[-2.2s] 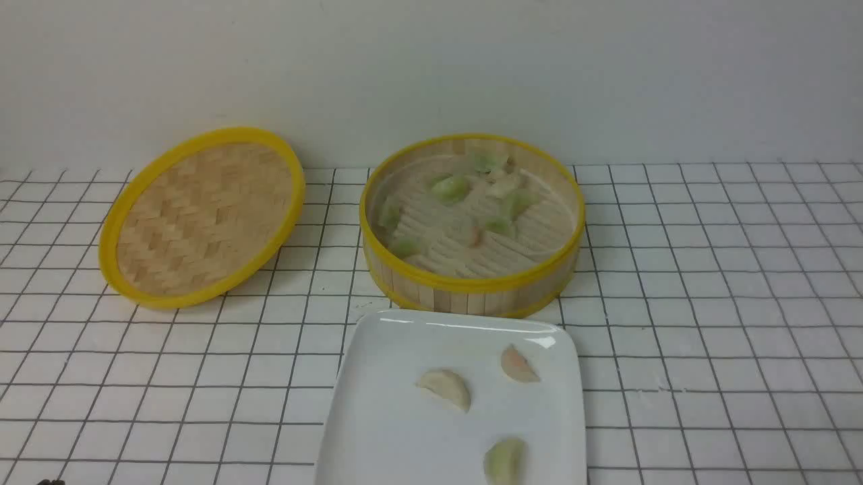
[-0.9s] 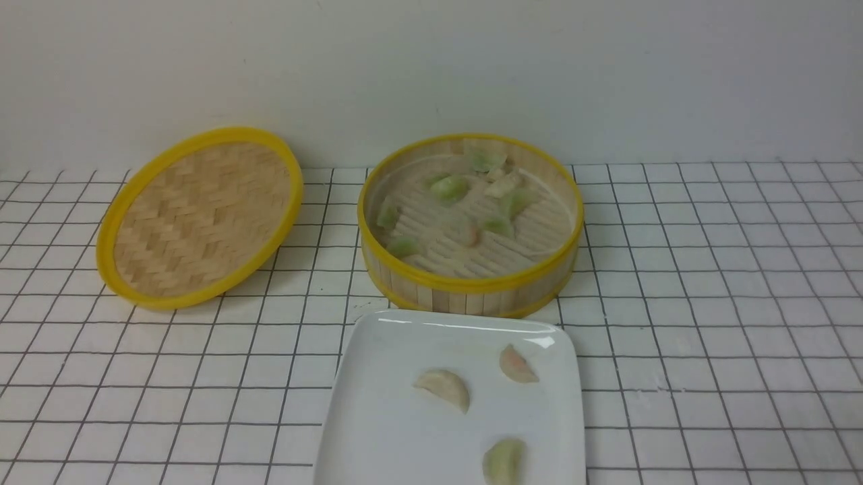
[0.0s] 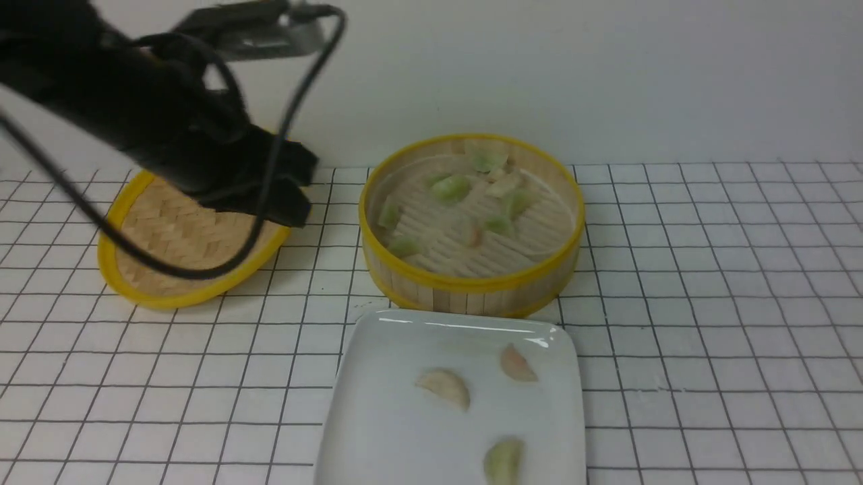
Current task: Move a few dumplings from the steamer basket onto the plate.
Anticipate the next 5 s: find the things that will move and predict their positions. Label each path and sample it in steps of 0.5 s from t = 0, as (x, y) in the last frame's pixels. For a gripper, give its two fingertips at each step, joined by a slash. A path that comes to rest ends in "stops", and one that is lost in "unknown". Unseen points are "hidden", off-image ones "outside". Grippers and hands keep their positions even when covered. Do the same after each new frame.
green dumpling: (405, 248) (405, 248) (402, 247) (405, 248) hidden (446, 451) stops
green dumpling: (500, 226) (500, 226) (500, 226) (500, 226) (500, 226) (500, 226) (500, 226) (500, 226) (498, 218) (487, 280) (478, 355)
green dumpling: (518, 203) (518, 203) (518, 203) (518, 203) (518, 203) (518, 203) (518, 203) hidden hidden hidden (499, 415)
robot's left gripper: (295, 214)/(295, 214) (397, 183)/(397, 183) (399, 236)/(428, 257) (408, 244)/(428, 259) (429, 167)/(444, 173) (403, 382)/(424, 394) (383, 331)/(401, 342) (225, 234)/(225, 234) (172, 301)/(172, 301) (166, 299)/(166, 299) (173, 286)/(173, 286)
robot's right gripper: outside (826, 310)/(826, 310) (822, 304)/(822, 304) (821, 303)/(821, 303) (820, 289)/(820, 289) (806, 255)/(807, 255) (657, 198)/(657, 198) (513, 212)/(537, 205) (504, 227)/(518, 224) (507, 237)/(519, 235) (471, 362)/(504, 348)

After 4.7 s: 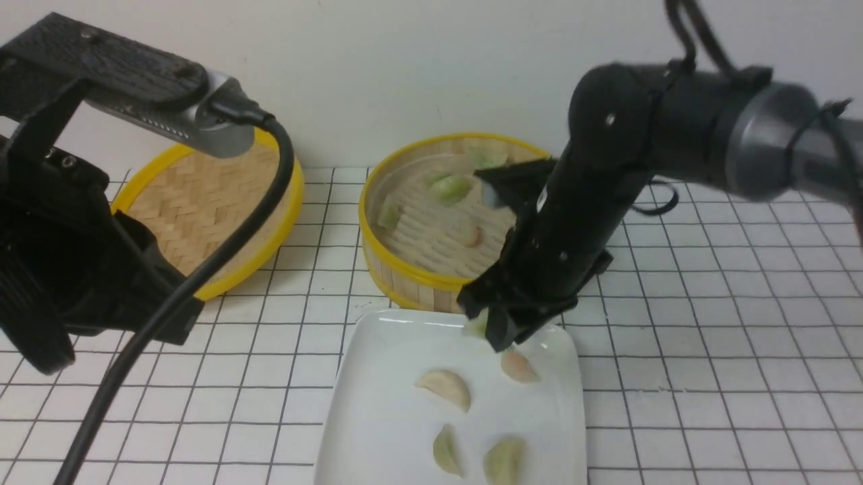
green dumpling: (481, 325) (477, 365) stops
robot's left gripper: (169, 294)/(169, 294) (173, 287)/(173, 287) (167, 297)/(167, 297) (158, 291)/(158, 291) (188, 240)/(188, 240) (227, 230)/(227, 230) (112, 249)/(112, 249) (105, 384)/(105, 384) (59, 407)/(59, 407) outside outside
robot's right gripper: (502, 331)/(515, 327) (455, 301)/(503, 279) (450, 215)/(497, 200) (503, 175)/(526, 166) (775, 271)/(776, 271) outside outside outside stops

